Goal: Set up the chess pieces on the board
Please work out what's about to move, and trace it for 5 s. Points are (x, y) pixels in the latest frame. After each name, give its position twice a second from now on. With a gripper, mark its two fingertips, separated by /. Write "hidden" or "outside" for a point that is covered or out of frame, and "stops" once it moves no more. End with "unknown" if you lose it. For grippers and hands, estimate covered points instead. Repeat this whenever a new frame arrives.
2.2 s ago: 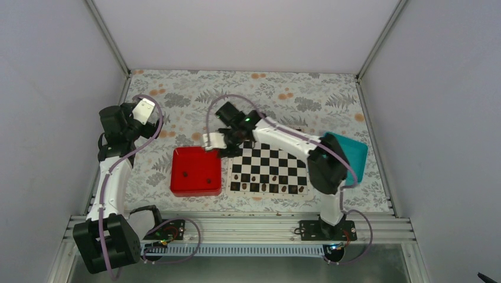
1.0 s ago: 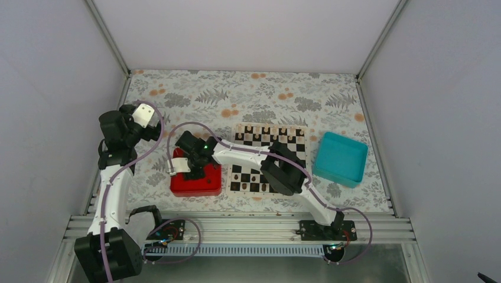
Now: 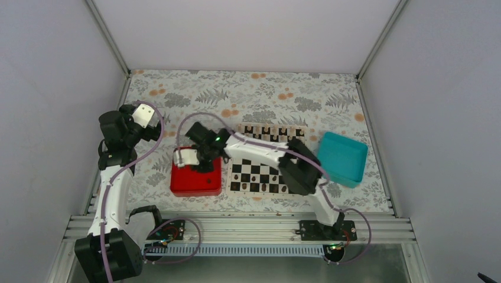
robot's right gripper: (192, 168)/(192, 166) (262, 146)/(262, 144) (291, 174)/(292, 172) (291, 177)/(291, 175) (292, 179)/(292, 177) (292, 182)/(293, 175) (268, 143)/(269, 132) (216, 175)/(213, 166) (208, 179)/(205, 171) (209, 182)/(207, 175) (210, 186)/(208, 179)

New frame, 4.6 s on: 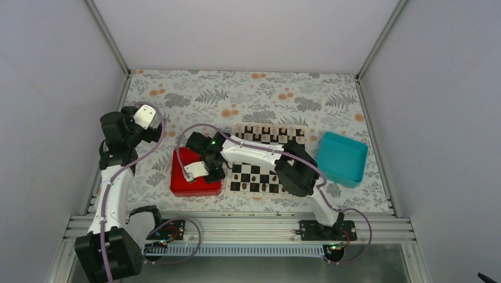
robot's right gripper: (210, 183)/(207, 176) (210, 186)/(208, 179) (208, 182)/(208, 181) (213, 152)/(213, 150) (290, 149)/(291, 147) (305, 179)/(306, 178) (302, 179)/(302, 178) (301, 180)/(301, 179) (301, 181)/(301, 177) (301, 170)/(303, 154) (289, 114)/(304, 90)

